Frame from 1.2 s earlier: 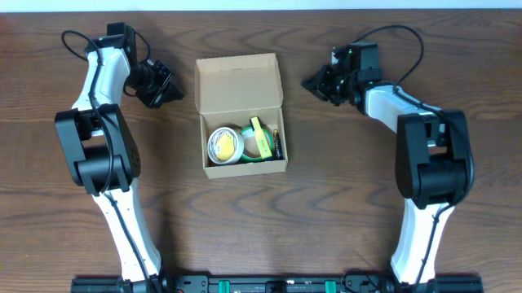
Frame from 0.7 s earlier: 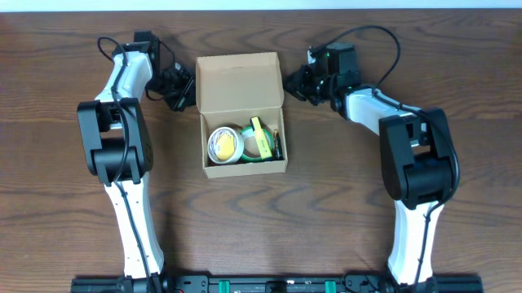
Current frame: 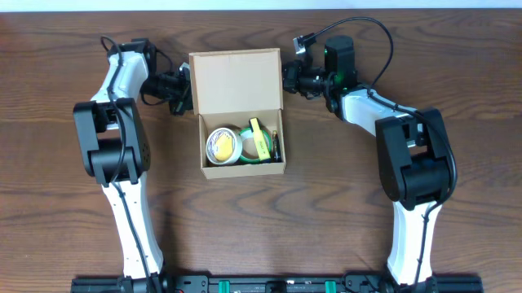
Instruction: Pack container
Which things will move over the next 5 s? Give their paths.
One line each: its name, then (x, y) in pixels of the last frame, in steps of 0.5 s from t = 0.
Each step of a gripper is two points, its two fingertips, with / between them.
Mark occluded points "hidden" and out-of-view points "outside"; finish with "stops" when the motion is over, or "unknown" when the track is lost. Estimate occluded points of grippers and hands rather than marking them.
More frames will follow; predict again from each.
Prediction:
cardboard box with hinged lid: (239, 112) (239, 125) (238, 137) stops
robot's left gripper: (213, 102)/(214, 101) (206, 86)/(206, 86) (199, 96)/(199, 96) (192, 107)/(192, 107) (173, 77)/(174, 77) (157, 70)/(163, 70) (137, 95)/(178, 92) (132, 157)/(178, 165) (135, 188)/(180, 192) (144, 175)/(185, 185) (147, 186)/(187, 195)
robot's right gripper: (264, 74)/(264, 74) (263, 62)/(263, 62) (250, 73)/(250, 73) (251, 131)/(251, 131) (250, 154)/(250, 154) (248, 151)/(248, 151) (295, 156)/(335, 134) (360, 193)/(407, 178) (361, 210)/(407, 196) stops

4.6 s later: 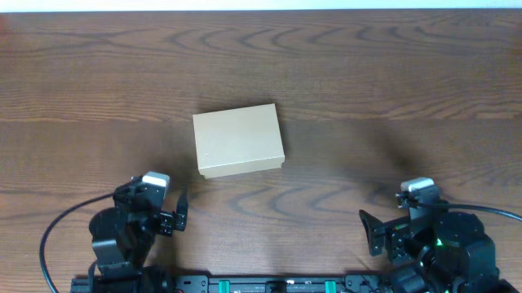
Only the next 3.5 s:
robot's left gripper: (144, 177)/(185, 188) (146, 188)/(186, 195) (132, 192)/(173, 190) stops
robot's right gripper: (361, 212)/(407, 198) (361, 212)/(407, 198) (361, 212)/(407, 198) (361, 212)/(407, 198) (370, 185)/(416, 183) (371, 195)/(414, 197) (357, 202)/(398, 196) (357, 202)/(398, 196)

